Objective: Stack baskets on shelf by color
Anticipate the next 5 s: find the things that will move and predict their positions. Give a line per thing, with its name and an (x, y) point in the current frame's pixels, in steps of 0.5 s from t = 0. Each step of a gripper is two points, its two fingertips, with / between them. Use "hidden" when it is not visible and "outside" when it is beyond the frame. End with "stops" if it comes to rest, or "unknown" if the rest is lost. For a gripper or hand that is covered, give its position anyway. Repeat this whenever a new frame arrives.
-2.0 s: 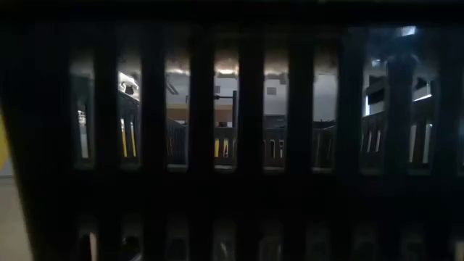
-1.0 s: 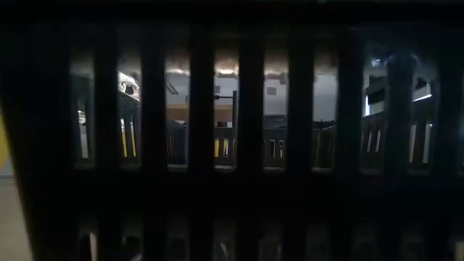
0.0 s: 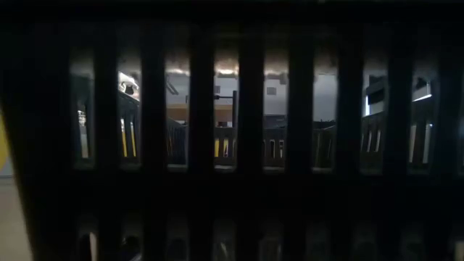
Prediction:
right gripper: outside outside outside outside outside outside outside (352, 105)/(377, 102) (344, 120)/(370, 116) (337, 133)/(359, 130) (343, 138)/(350, 136)

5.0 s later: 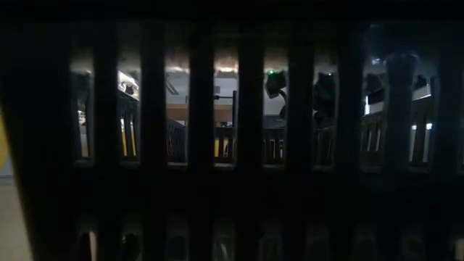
white plastic basket: (402, 147) (384, 123) (344, 95) (304, 67) hidden hidden hidden hidden (203, 65) (201, 77) (201, 77)
right gripper: (343, 138)/(350, 136) (344, 113)/(352, 112) outside outside outside outside outside outside outside outside outside

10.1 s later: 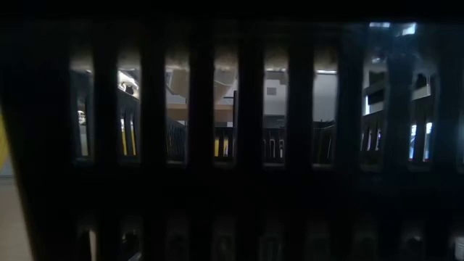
white plastic basket: (200, 78) (188, 76) (180, 79) (177, 82) (178, 83) (181, 83) (183, 83) stops

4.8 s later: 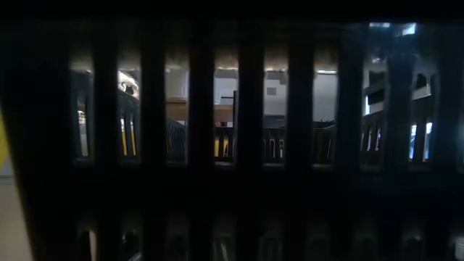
white plastic basket: (186, 83) (186, 84) (186, 84) (186, 84) (193, 85) (197, 85) stops
left gripper: outside outside (130, 86)/(152, 83) (140, 86)/(154, 84) (152, 87)/(160, 86) (165, 90)/(170, 88) outside outside outside outside outside

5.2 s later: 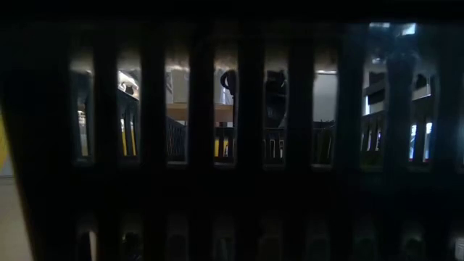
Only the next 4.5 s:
black slotted basket: (294, 144) (295, 138) (297, 133) hidden hidden hidden hidden hidden hidden hidden
right gripper: (265, 136)/(284, 134) (267, 130)/(282, 129) (270, 124)/(279, 124) outside outside outside outside outside outside outside

